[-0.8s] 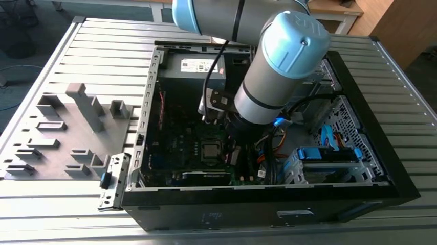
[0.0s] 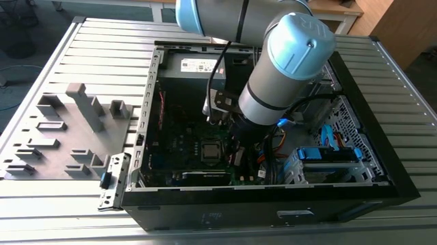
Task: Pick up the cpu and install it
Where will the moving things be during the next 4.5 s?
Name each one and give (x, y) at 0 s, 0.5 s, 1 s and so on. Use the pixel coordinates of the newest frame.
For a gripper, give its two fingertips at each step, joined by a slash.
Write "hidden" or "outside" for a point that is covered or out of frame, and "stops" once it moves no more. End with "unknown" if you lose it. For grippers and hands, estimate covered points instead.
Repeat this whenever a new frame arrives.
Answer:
gripper: (227, 159)/(227, 159) (227, 158)/(227, 159) (228, 157)/(228, 157) (228, 154)/(228, 154) (230, 148)/(230, 148) (228, 147)/(228, 147) (222, 144)/(222, 145) (214, 141)/(214, 141) (211, 140)/(211, 140) (211, 135)/(211, 136)

